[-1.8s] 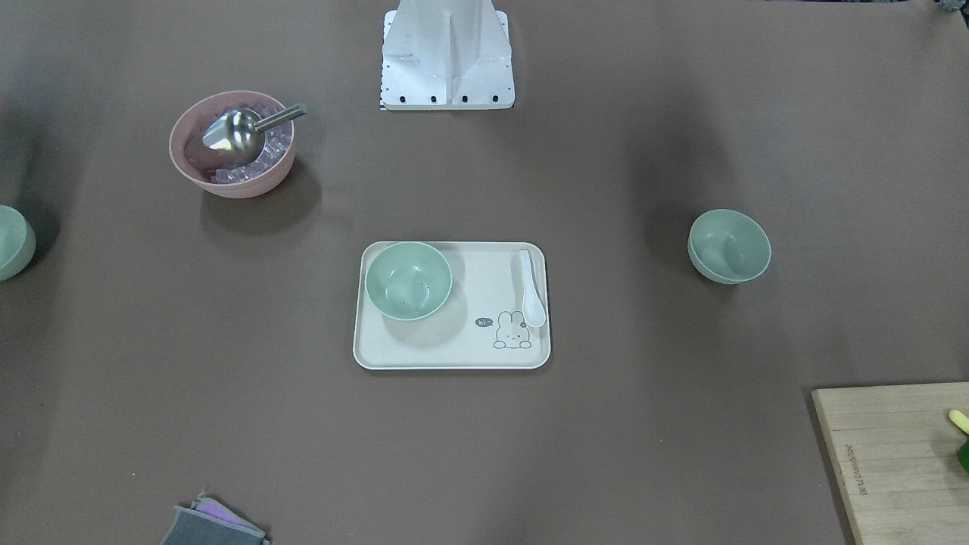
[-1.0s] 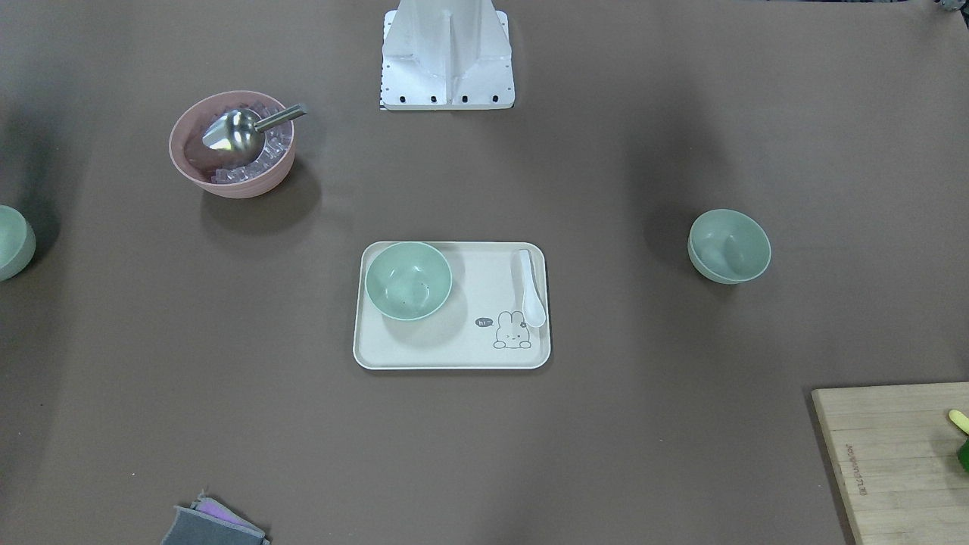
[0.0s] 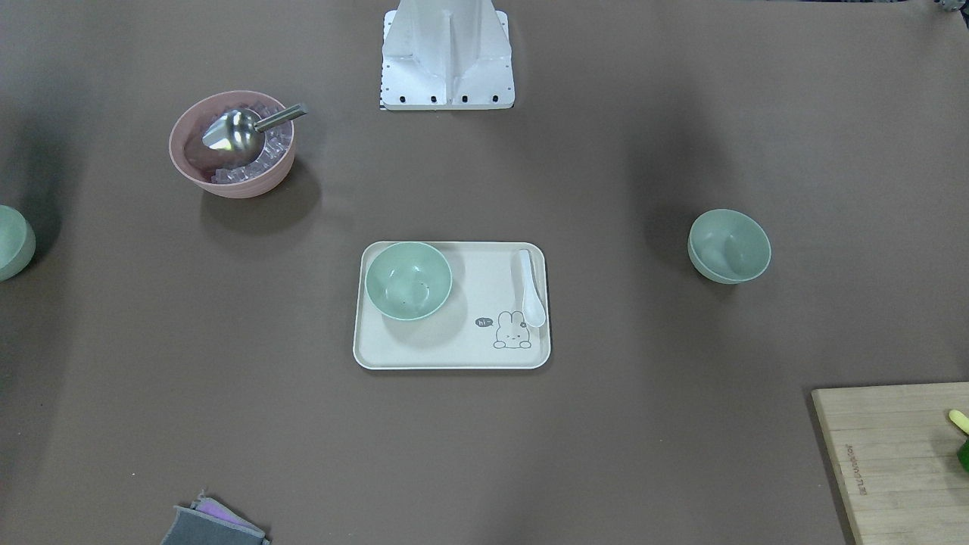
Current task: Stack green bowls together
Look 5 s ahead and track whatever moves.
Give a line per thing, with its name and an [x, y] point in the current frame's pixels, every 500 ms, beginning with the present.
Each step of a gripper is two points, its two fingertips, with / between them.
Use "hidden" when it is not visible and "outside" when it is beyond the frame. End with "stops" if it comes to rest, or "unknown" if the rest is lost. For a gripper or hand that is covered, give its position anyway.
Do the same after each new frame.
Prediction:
green bowl: [730, 247] [730, 247] [730, 247] [730, 247] [730, 247] [730, 247] [730, 247] [730, 247] [727, 246] [720, 242] [711, 240]
robot's left gripper: outside outside outside/[961, 178] [941, 211]/[890, 198] [873, 227]/[825, 223] [833, 236]/[784, 236] [804, 238]/[756, 236] [794, 242]/[747, 240] [780, 247]/[741, 244] [757, 248]/[755, 248] [747, 241]/[745, 241]

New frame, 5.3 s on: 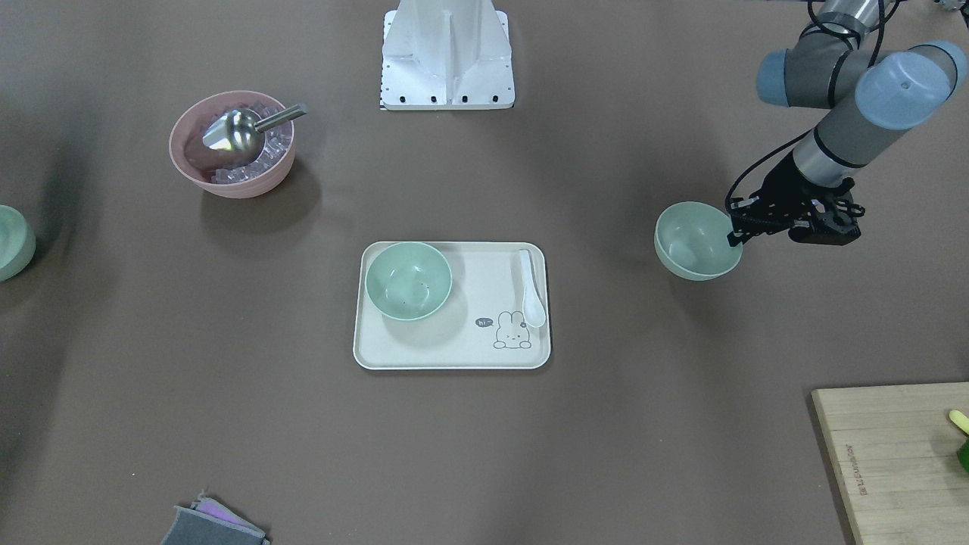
green bowl: [698, 241] [615, 230] [533, 220] [473, 227] [434, 249] [415, 262] [409, 270] [403, 278] stops
robot's left gripper: [732, 243]/[730, 243] [658, 230]/[656, 230] [565, 208]/[563, 208] [508, 214]/[506, 214] [472, 235]/[470, 236] [452, 254]/[451, 255] [447, 263]/[445, 264] stops

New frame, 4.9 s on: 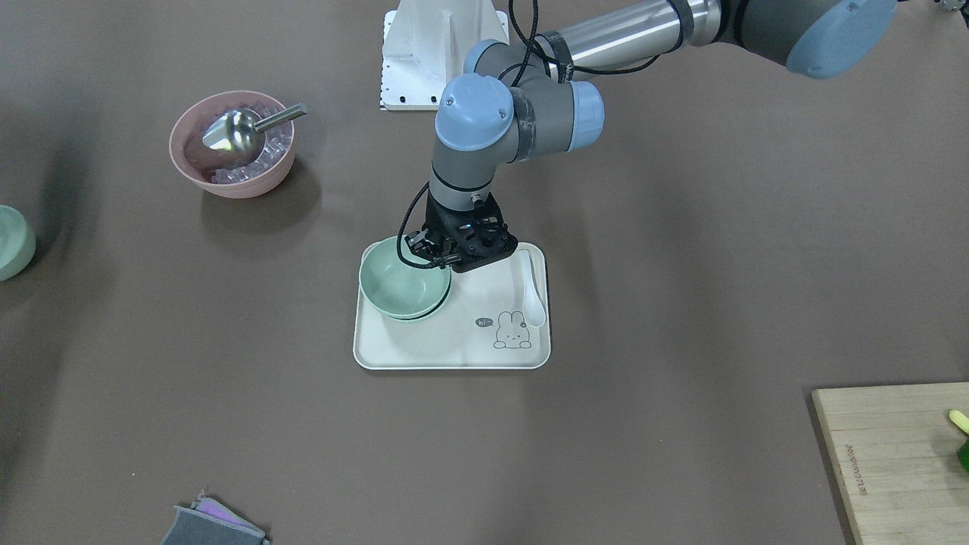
robot's left gripper: [445, 263]/[443, 264] [445, 263]/[443, 264] [448, 265]/[446, 265] [447, 265]/[446, 266] [447, 264]/[445, 265] [447, 264]/[445, 265] [446, 264]/[444, 265] [458, 259]/[429, 268] [468, 241]/[416, 254] [572, 214]/[520, 216] [715, 220]/[659, 215]

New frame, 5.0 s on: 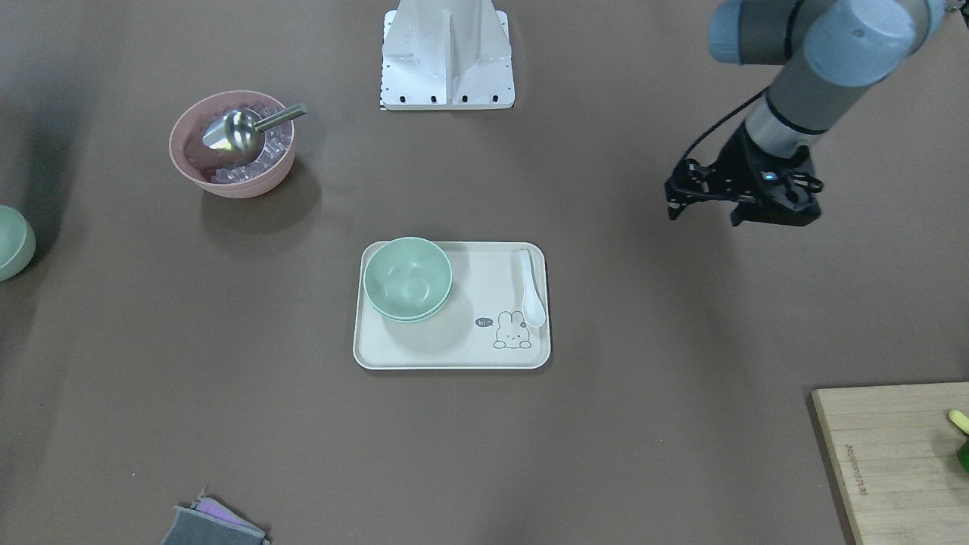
green bowl: [5, 244] [5, 244] [9, 251] [13, 259] [22, 269] [50, 290] [79, 312] [212, 292] [274, 281] [329, 270] [384, 260]
robot's left gripper: [729, 222]/[672, 216] [814, 226]/[756, 215] [821, 225]/[762, 214] [821, 225]/[762, 214] [837, 226]/[777, 216] [925, 229]/[863, 213] outside outside stops
robot's right gripper: outside outside outside outside outside outside [44, 316]/[42, 316] [174, 294]/[171, 294] [272, 277]/[269, 277] [326, 266]/[323, 266] [350, 258]/[347, 257]

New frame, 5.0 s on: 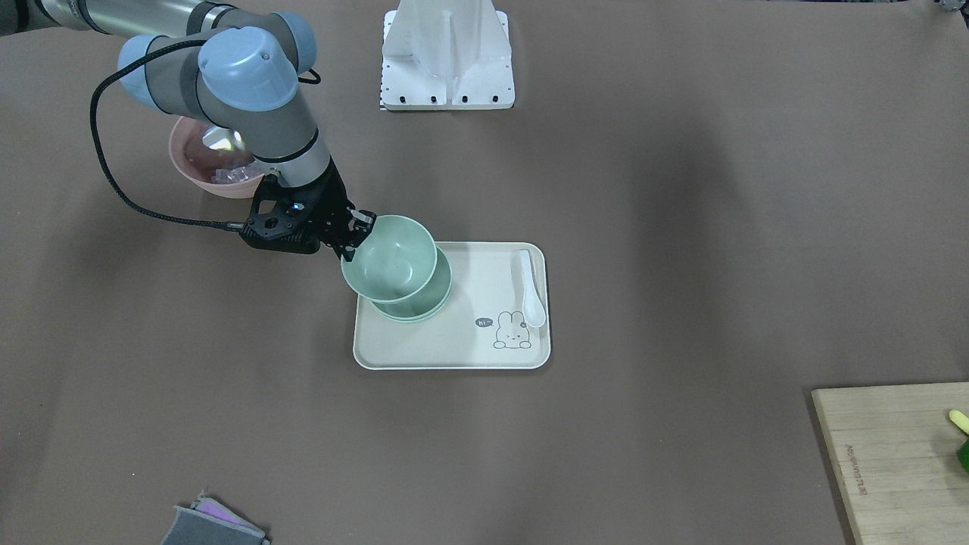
green bowl: [389, 259] [396, 258] [400, 259] [402, 263] [404, 268] [404, 270] [405, 271] [406, 272] stops
robot's right gripper: [350, 257]/[348, 257] [357, 255]/[354, 254] [363, 258]/[360, 258] [364, 267]/[361, 266] [366, 268]/[363, 268] [366, 268]/[364, 268] [366, 270]/[363, 269] [366, 271]/[364, 270] [369, 269]/[366, 269] [371, 274]/[369, 273] [372, 276]/[370, 276]

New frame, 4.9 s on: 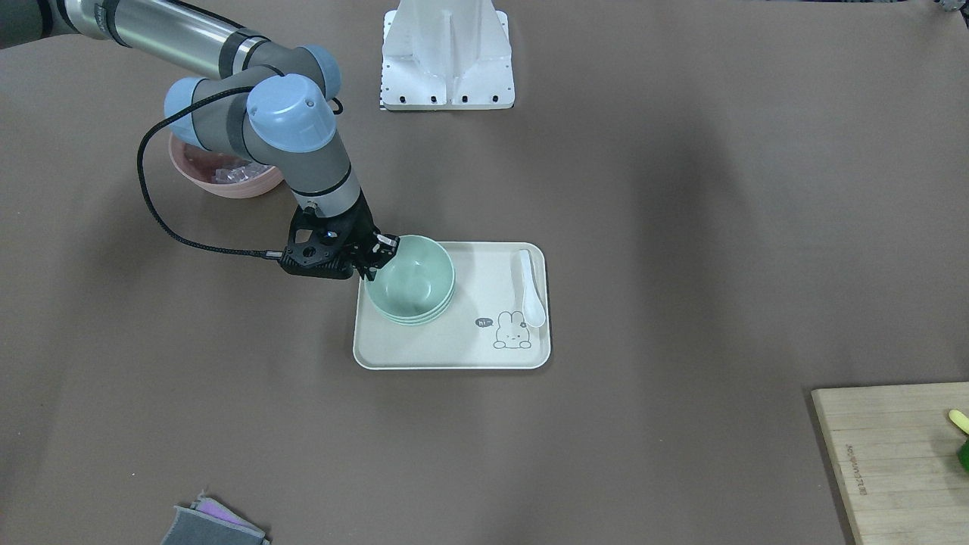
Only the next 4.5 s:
robot's right gripper: [372, 276]/[370, 276] [373, 276]/[371, 276] [382, 283]/[356, 281] [395, 279]/[340, 275] [361, 281]/[305, 278] [246, 290]/[185, 293] [57, 273]/outside outside outside outside

